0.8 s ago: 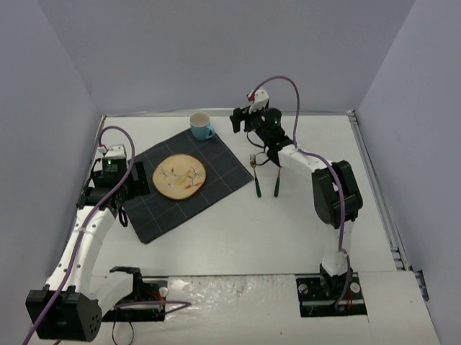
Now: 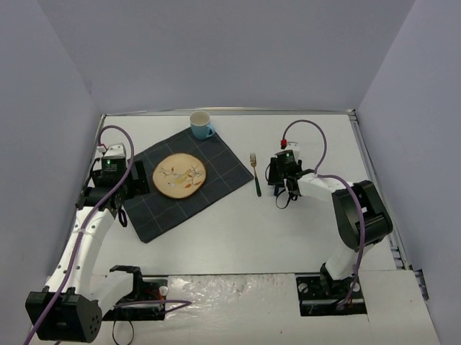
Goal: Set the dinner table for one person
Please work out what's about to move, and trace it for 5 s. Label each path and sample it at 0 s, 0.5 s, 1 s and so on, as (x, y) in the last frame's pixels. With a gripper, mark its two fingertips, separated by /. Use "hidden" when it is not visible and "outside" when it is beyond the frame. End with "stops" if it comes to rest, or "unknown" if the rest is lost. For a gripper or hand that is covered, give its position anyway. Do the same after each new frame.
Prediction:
gold spoon with green handle: (279, 175) (282, 174) hidden (246, 149) (221, 158) (222, 164) (223, 165) stops
robot's right gripper: (273, 179)/(287, 180) (279, 182)/(284, 183) (281, 181)/(284, 181) (248, 160)/(251, 159) (224, 167)/(226, 165) (225, 172)/(227, 170) (226, 171)/(228, 170) (231, 170)/(234, 169) (231, 171)/(234, 169) (232, 174)/(242, 168) (255, 168)/(266, 166)

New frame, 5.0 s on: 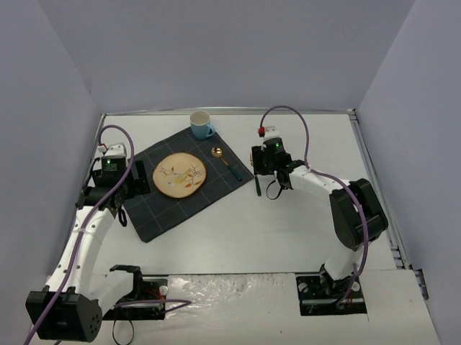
gold fork with green handle: (256, 175) (256, 175) (259, 175) (225, 183) (184, 193) (147, 203) (147, 205) (146, 208) stops
robot's left gripper: (115, 192)/(143, 186) (115, 193)/(143, 186) (114, 193)/(143, 186) (113, 191)/(141, 183) (87, 187)/(119, 175) (73, 193)/(109, 180) (78, 195)/(113, 183) (79, 195)/(114, 183) (80, 195)/(114, 183) (77, 193)/(112, 181) (72, 196)/(108, 185)
robot's right gripper: (254, 166)/(266, 164) (255, 183)/(264, 181) (260, 182)/(262, 182) (256, 174)/(259, 173) (182, 184)/(185, 183) (150, 212)/(153, 210) (148, 215)/(151, 213) (149, 217)/(151, 215) (145, 219)/(154, 213) (160, 189)/(179, 178) (254, 150)/(283, 147)

